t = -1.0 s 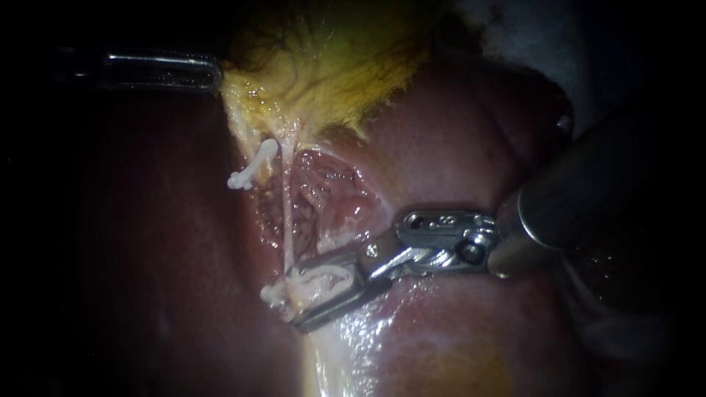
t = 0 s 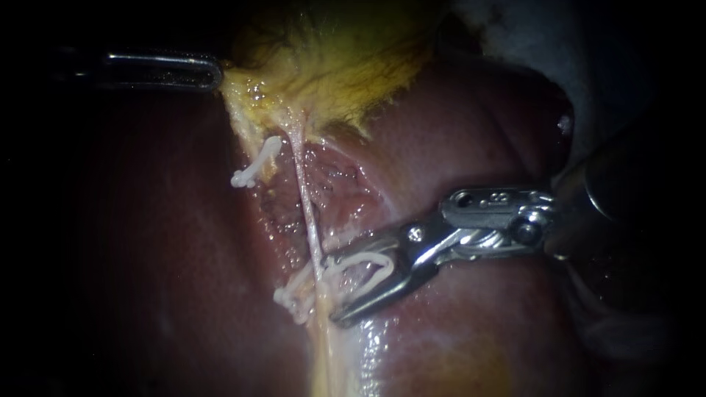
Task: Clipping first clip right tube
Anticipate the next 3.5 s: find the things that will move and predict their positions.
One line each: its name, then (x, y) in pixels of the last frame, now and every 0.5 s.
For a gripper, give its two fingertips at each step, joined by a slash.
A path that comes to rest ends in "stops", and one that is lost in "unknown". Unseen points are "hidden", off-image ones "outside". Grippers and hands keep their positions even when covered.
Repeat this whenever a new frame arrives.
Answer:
white surgical clip: (359, 277) (363, 261) (365, 251) (351, 260) (337, 269) (324, 279) (319, 293) (316, 296)
right gripper: (324, 262)/(335, 322) (330, 247)/(341, 304) (331, 236)/(343, 292) (316, 246)/(330, 302) (300, 256)/(318, 313) (286, 268)/(306, 322) (278, 290)/(295, 330) (275, 302)/(286, 328)

